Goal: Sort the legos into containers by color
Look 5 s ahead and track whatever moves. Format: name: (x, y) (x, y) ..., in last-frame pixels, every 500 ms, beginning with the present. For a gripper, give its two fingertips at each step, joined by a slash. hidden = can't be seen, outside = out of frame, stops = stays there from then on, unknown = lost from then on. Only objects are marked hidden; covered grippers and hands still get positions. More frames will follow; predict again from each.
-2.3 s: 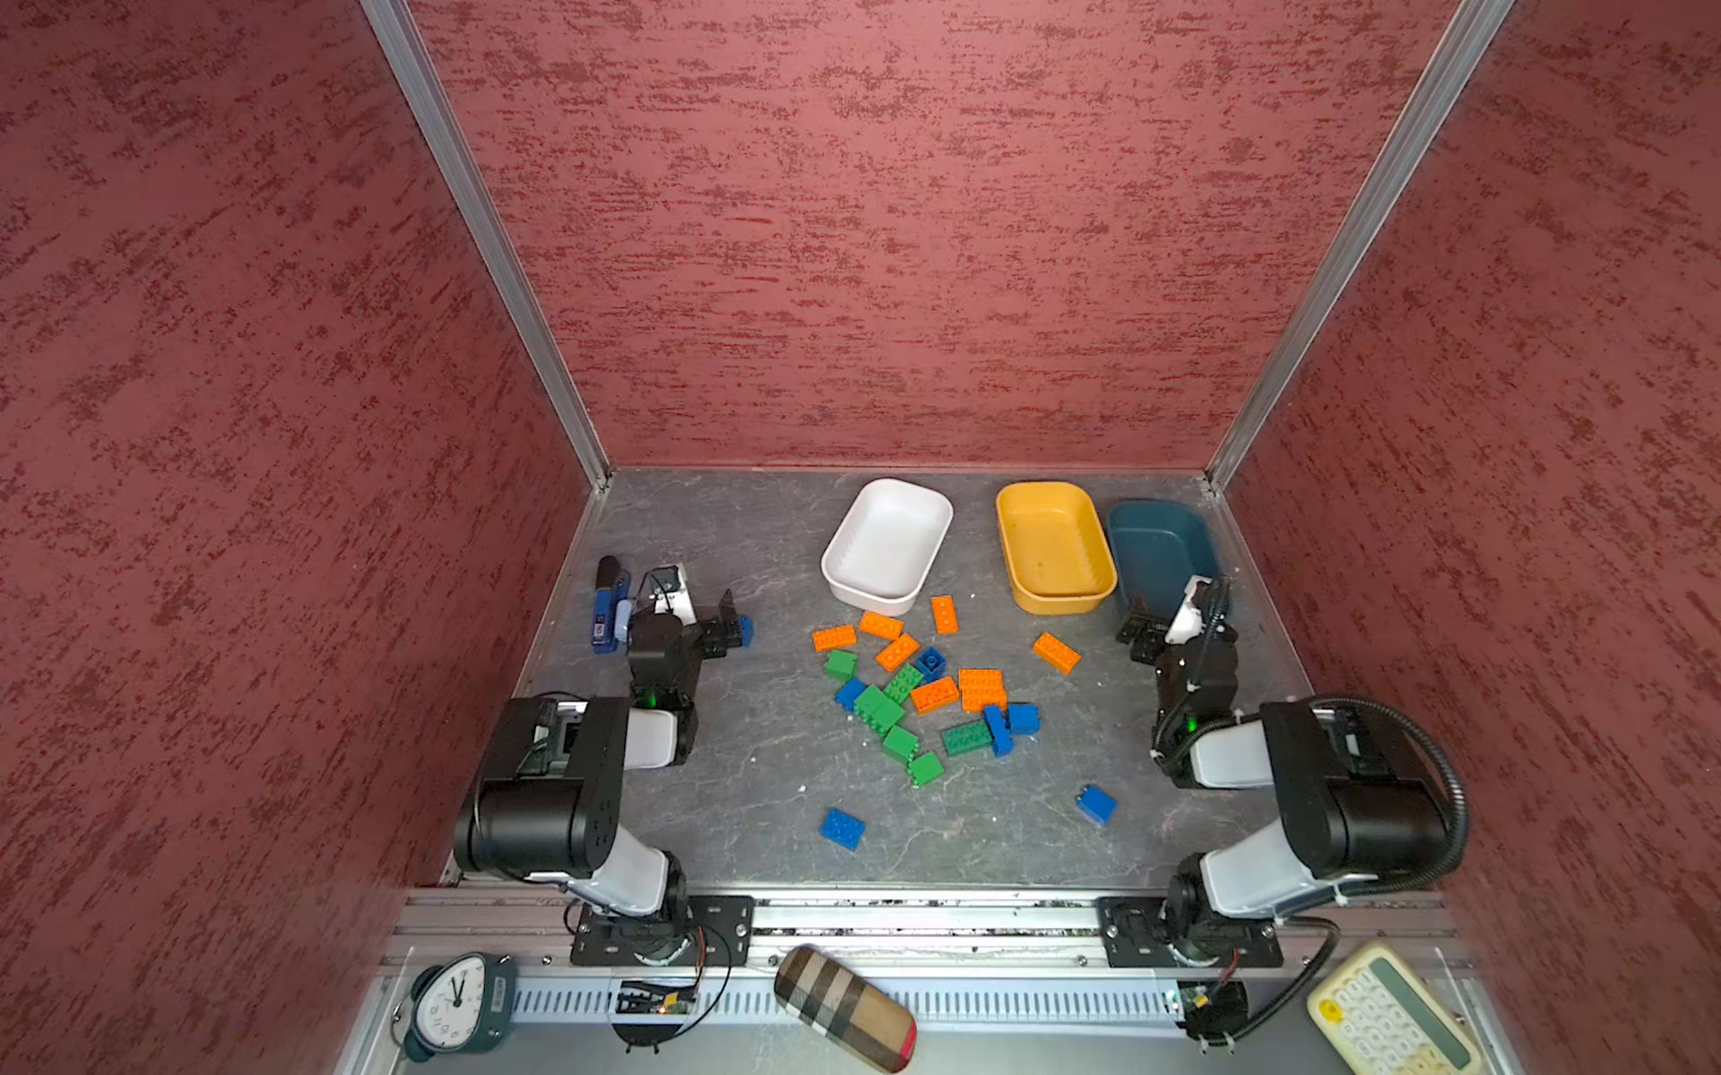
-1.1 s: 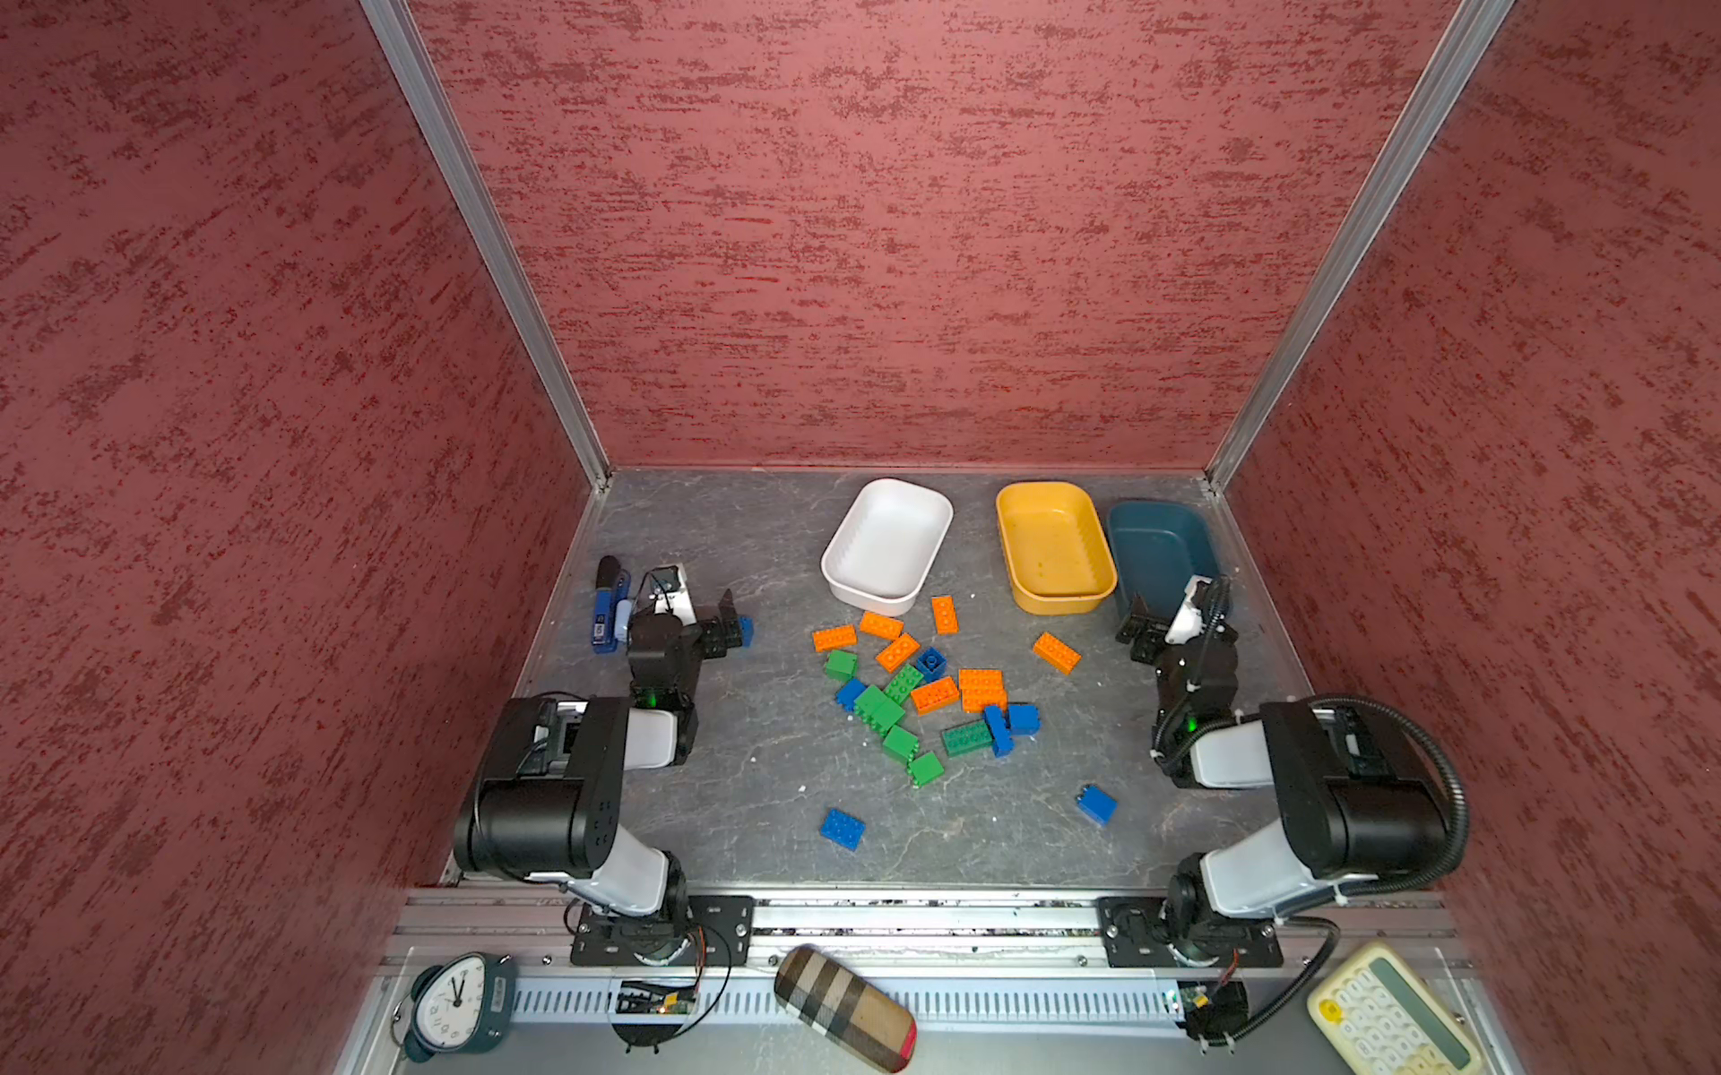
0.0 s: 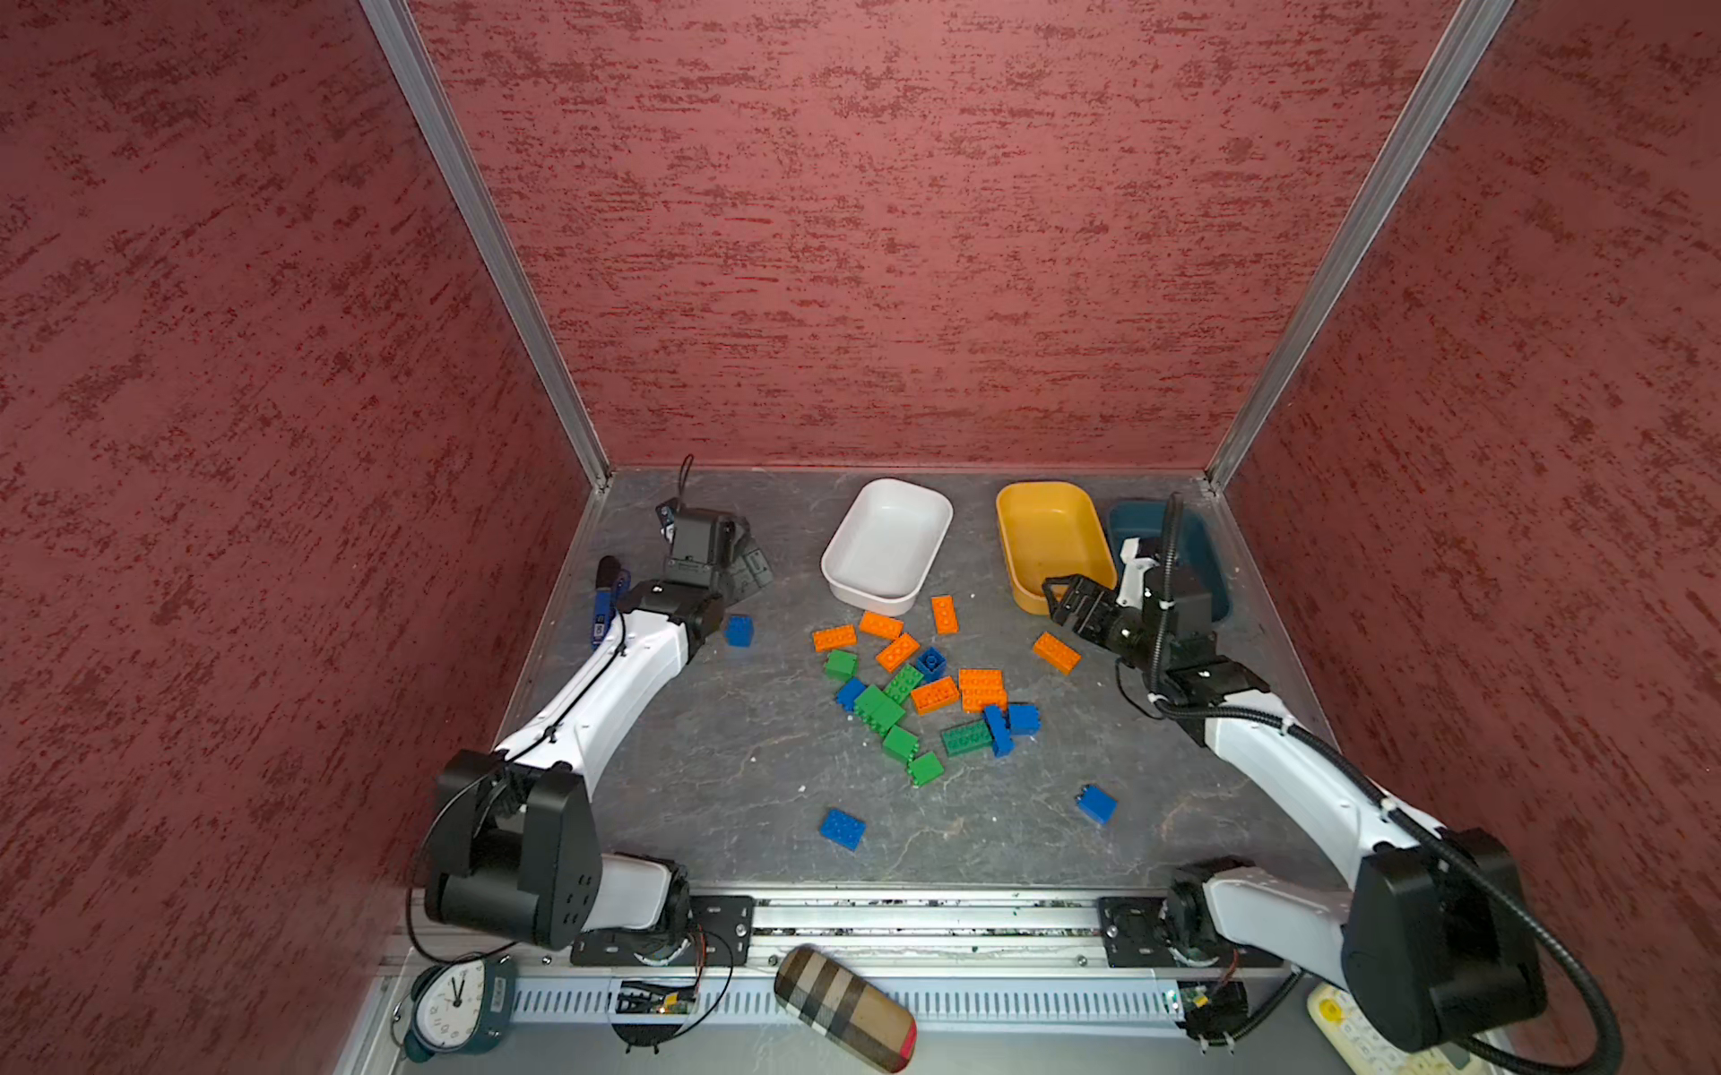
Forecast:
blue square lego brick: (740, 632) (740, 632) (743, 633) (748, 634) hidden (912, 537) stops
robot's left gripper: (691, 590)/(751, 559) (717, 626)/(770, 614) (736, 638)/(763, 635) (744, 629)/(764, 627) (865, 521)/(883, 516) (908, 532)/(925, 527) (880, 516)/(939, 505) (793, 565)/(854, 545) (763, 581)/(818, 552) (765, 592)/(820, 563) (769, 602)/(824, 573)
robot's right gripper: (1046, 583)/(1094, 606) (1050, 561)/(1100, 586) (1057, 556)/(1110, 582) (1067, 548)/(1121, 575) (1076, 564)/(1130, 592) (1083, 559)/(1141, 579) (1037, 621)/(1095, 630) (1025, 646)/(1084, 646) (1015, 668)/(1067, 656) (1013, 677)/(1043, 670) (1023, 667)/(1055, 663)

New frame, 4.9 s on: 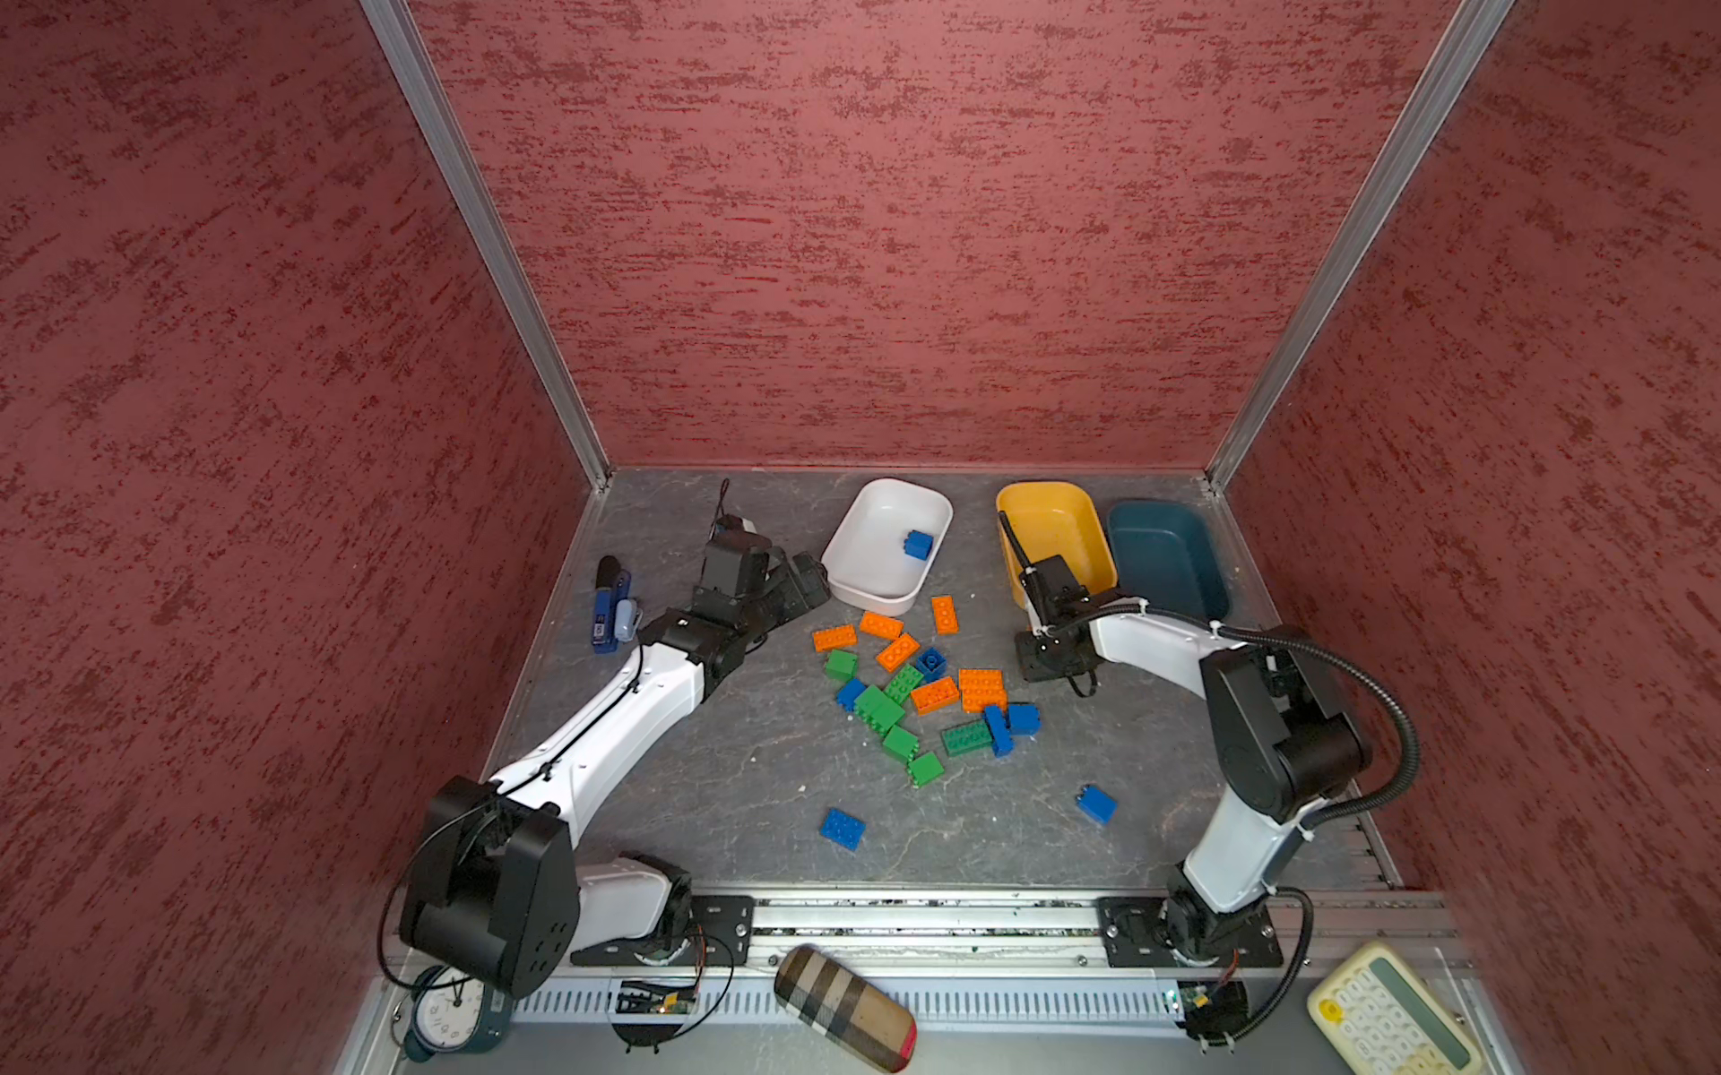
orange long lego brick: hidden hidden (1025, 597) hidden (1033, 559) (1033, 559) (1033, 559) (1033, 559) (1033, 559) hidden (1033, 559)
green long lego brick: (965, 736) (965, 736) (965, 736) (965, 736) (965, 736) (965, 736) hidden hidden hidden (1038, 564) hidden
robot's left gripper: (768, 599)/(823, 570) (769, 609)/(824, 580) (762, 611)/(817, 582) (756, 633)/(811, 603) (768, 631)/(825, 605) (762, 633)/(819, 604) (754, 632)/(808, 599) (746, 639)/(800, 605) (759, 632)/(816, 603) (809, 606)/(868, 585) (799, 621)/(858, 599)
robot's right gripper: (1028, 668)/(1049, 665) (1028, 656)/(1050, 656) (1019, 623)/(1038, 618) (1039, 532)/(1058, 533) (1032, 534)/(1065, 531) (966, 612)/(1001, 576) (967, 760)/(964, 705) (966, 762)/(959, 727) (945, 728)/(944, 706) (1055, 558)/(1073, 552) (1153, 523)/(1173, 528)

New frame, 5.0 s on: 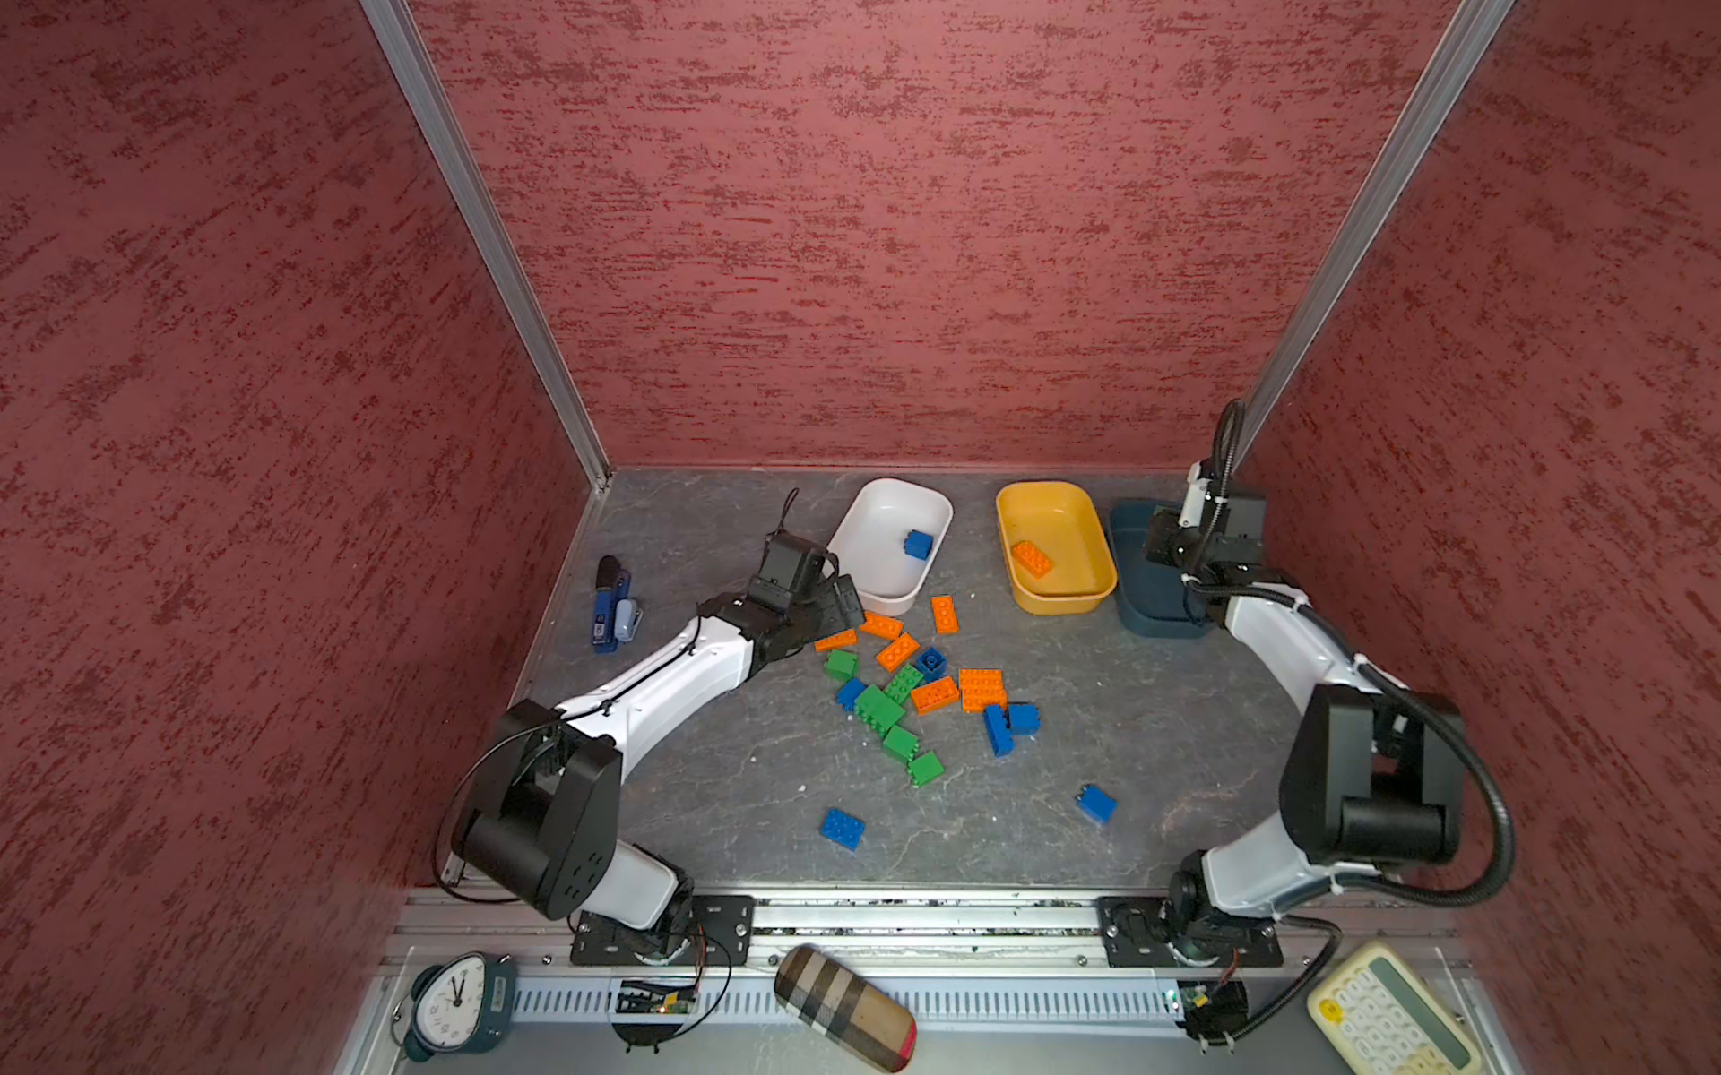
green square lego brick: (839, 664) (839, 664) (839, 664) (839, 664) hidden hidden (944, 527) (944, 528) (959, 523) (1071, 521) hidden
robot's left gripper: (797, 624)/(856, 602) (791, 653)/(851, 633) (815, 653)/(864, 654) (827, 664)/(861, 668) (830, 665)/(857, 668) (871, 589)/(898, 585) (936, 536)/(949, 512) (949, 532)/(956, 505) (941, 541)/(953, 504) (893, 530)/(933, 488) (799, 574)/(849, 535)
robot's right gripper: (1155, 522)/(1175, 527) (1156, 536)/(1191, 541) (1167, 515)/(1233, 538) (1136, 517)/(1193, 538) (1120, 520)/(1173, 545) (1063, 549)/(1106, 557) (944, 564)/(976, 545) (931, 512)/(953, 502) (930, 512)/(944, 507) (1055, 515)/(1073, 518) (1176, 531)/(1196, 539)

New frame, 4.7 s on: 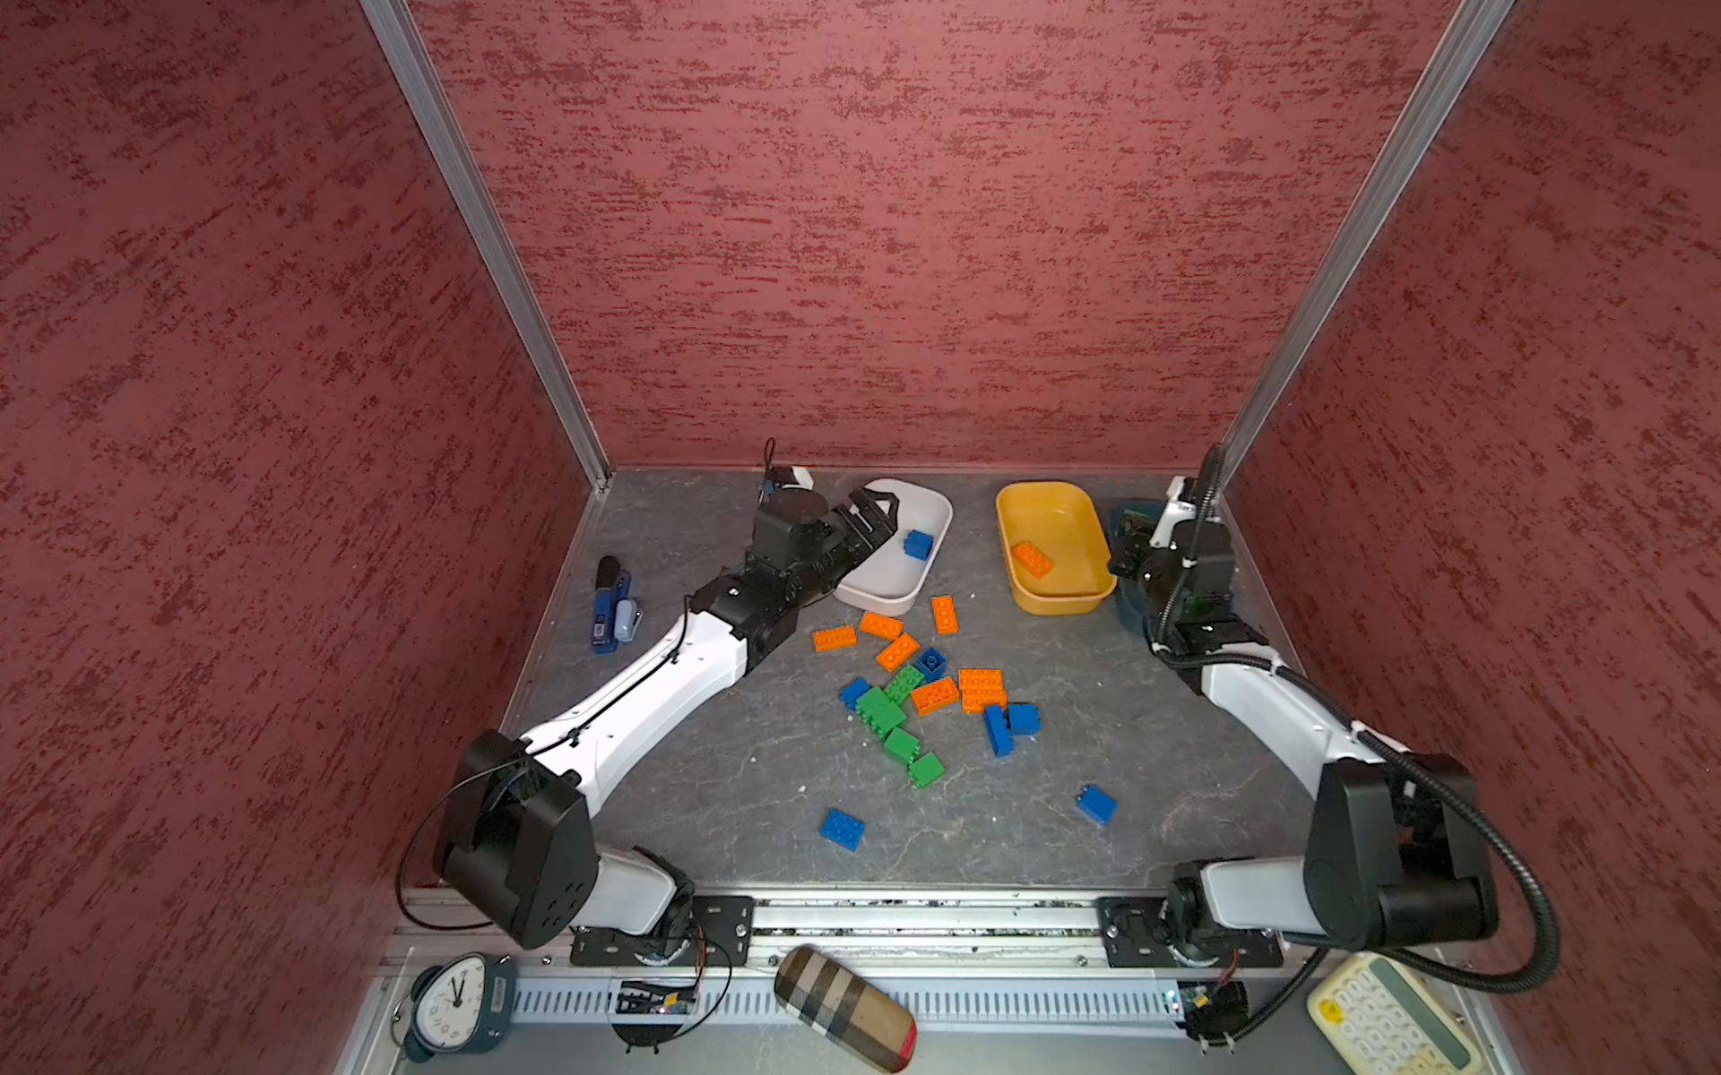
green square lego brick: (1135, 524) hidden hidden hidden (1162, 556) (1162, 556) (1162, 556) hidden (1162, 556) stops
small blue lego brick: (928, 661) (928, 661) (928, 661) (928, 661) hidden hidden hidden hidden (879, 551) stops
robot's left gripper: (850, 540)/(893, 500) (794, 582)/(846, 547) (788, 610)/(848, 587) (860, 626)/(920, 631) (922, 645)/(954, 664) (925, 654)/(943, 665) (938, 608)/(957, 616) (881, 511)/(900, 511) (872, 524)/(924, 526) (868, 507)/(930, 504) (765, 564)/(824, 538)
robot's right gripper: (1125, 518)/(1144, 524) (1170, 536)/(1189, 542) (1150, 538)/(1191, 549) (1158, 537)/(1221, 561) (1132, 561)/(1189, 583) (1129, 561)/(1184, 583) (1113, 561)/(1166, 581) (1063, 553)/(1110, 571) (993, 553)/(1044, 559) (939, 585)/(989, 579) (934, 615)/(976, 608)

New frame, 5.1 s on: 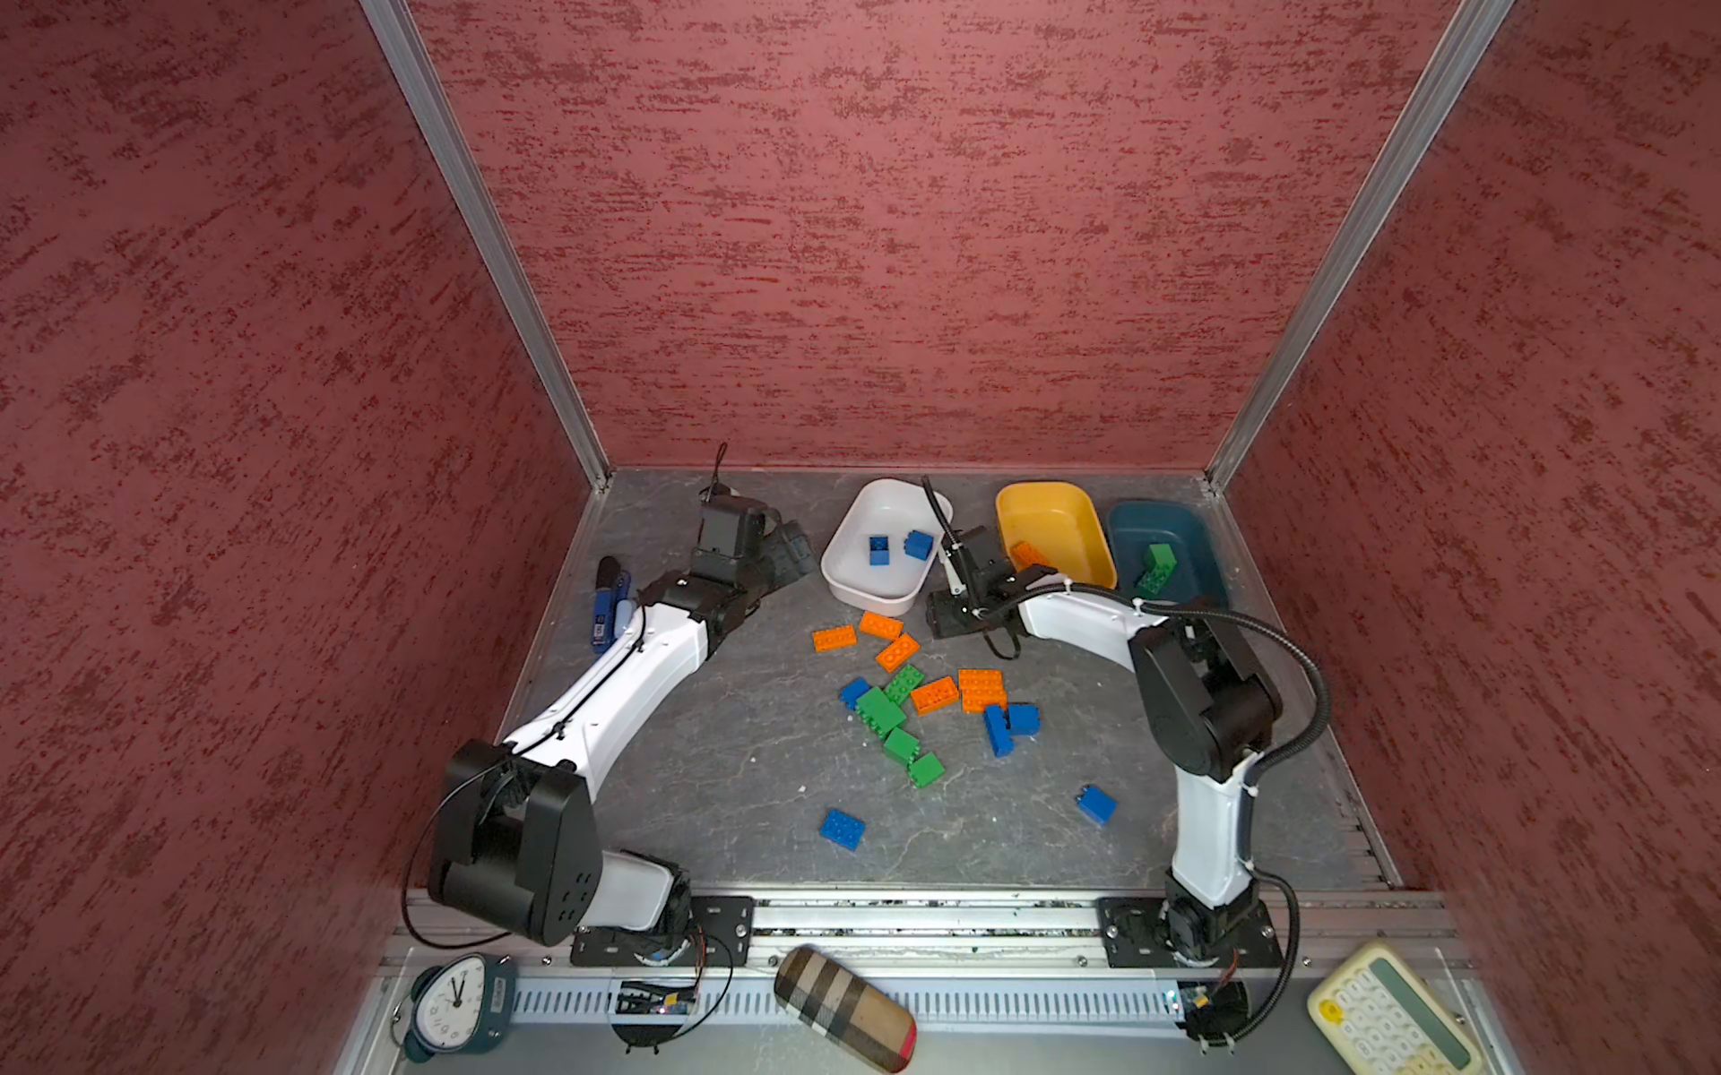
orange long lego brick: hidden hidden hidden (1016, 519) (1031, 532) (1046, 546) stops
robot's left gripper: (749, 571)/(807, 541) (736, 595)/(791, 560) (745, 603)/(799, 569) (771, 592)/(824, 559) (786, 602)/(837, 570) (789, 603)/(839, 571) stops
robot's right gripper: (930, 618)/(967, 611) (937, 624)/(963, 617) (957, 630)/(975, 625) (1010, 534)/(1029, 532) (1058, 530)/(1075, 525) (1039, 523)/(1078, 514) (999, 568)/(1057, 567) (915, 669)/(967, 648) (917, 694)/(960, 670) (909, 705)/(950, 681) (900, 680)/(946, 655)

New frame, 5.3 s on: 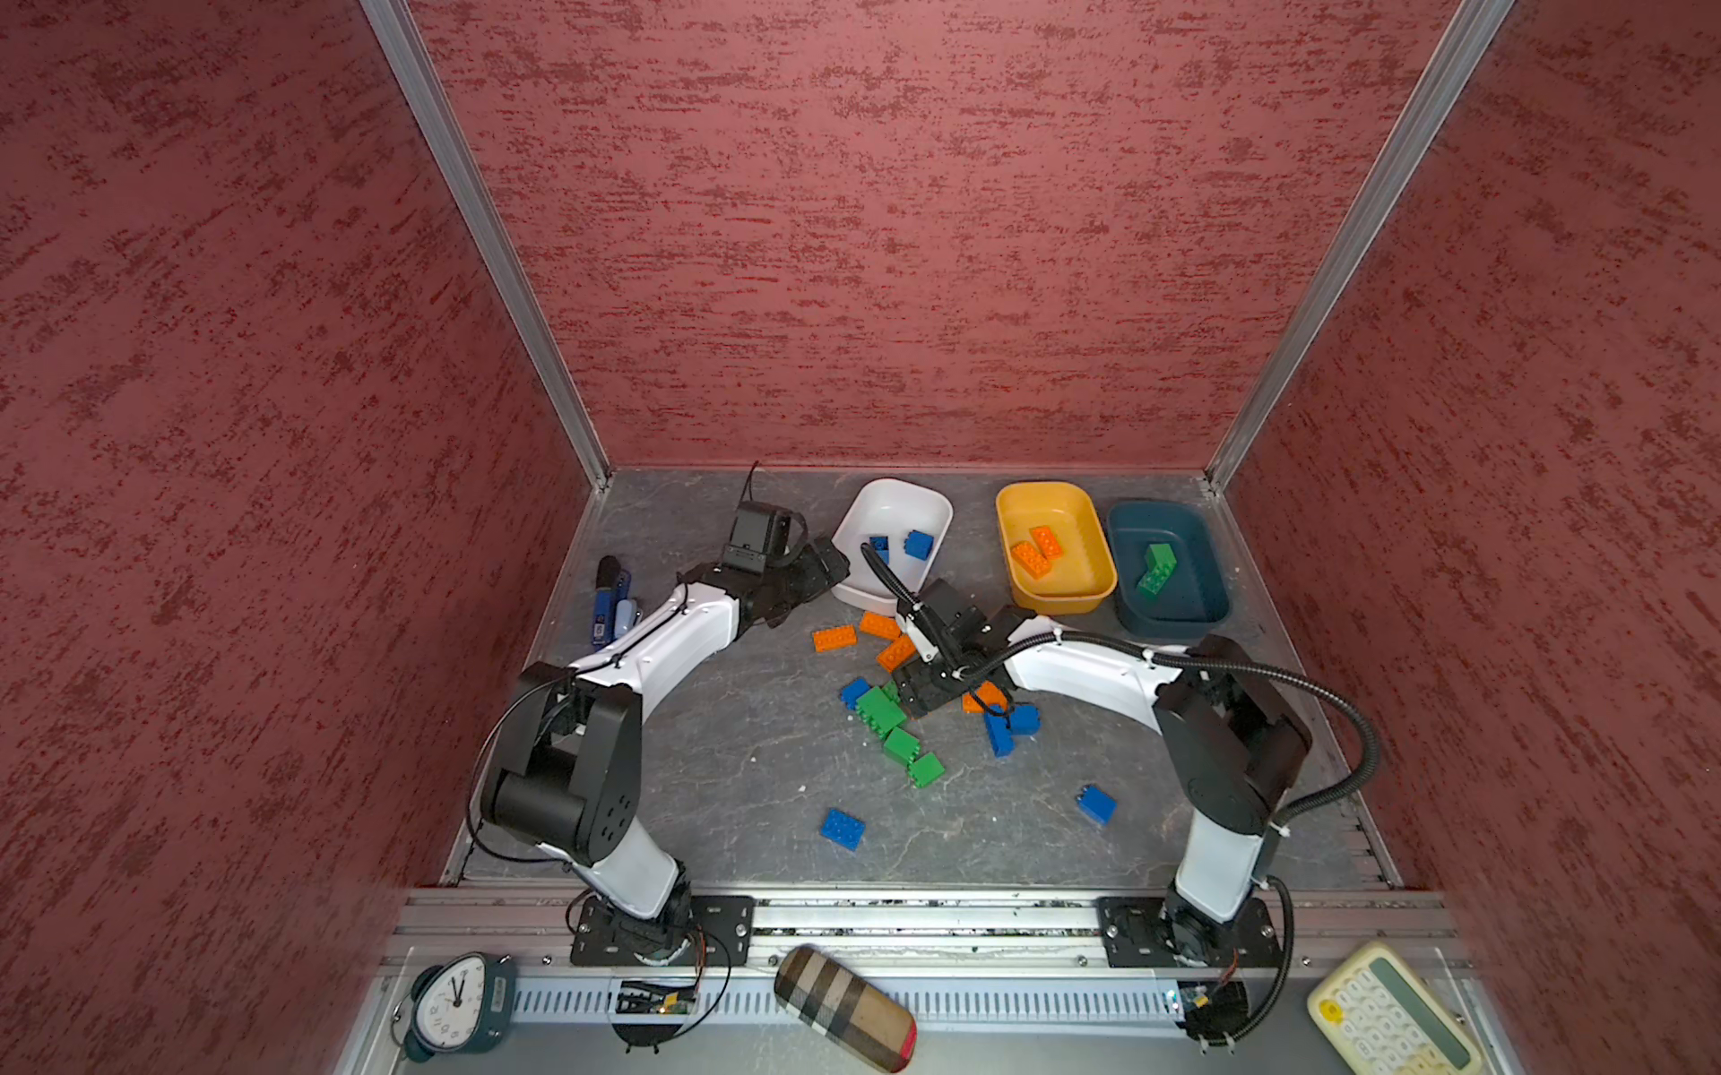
blue lego brick: (852, 691) (852, 691) (852, 691) (852, 691) (852, 691) hidden (855, 696) (858, 689) hidden hidden (890, 570)
robot's left gripper: (798, 596)/(846, 562) (796, 597)/(846, 564) (773, 611)/(832, 587) (809, 638)/(870, 631) (830, 656)/(868, 657) (835, 700)/(866, 707) (840, 686)/(876, 704) (851, 691)/(867, 701) (874, 563)/(893, 566) (876, 547)/(917, 544) (871, 525)/(931, 518)
robot's right gripper: (902, 699)/(947, 674) (905, 711)/(946, 688) (913, 685)/(947, 668) (1025, 542)/(1062, 545) (1029, 532)/(1087, 540) (1037, 531)/(1096, 541) (1038, 535)/(1098, 546) (1042, 533)/(1101, 543) (1055, 553)/(1116, 563) (1005, 661)/(1054, 667) (990, 740)/(1032, 742)

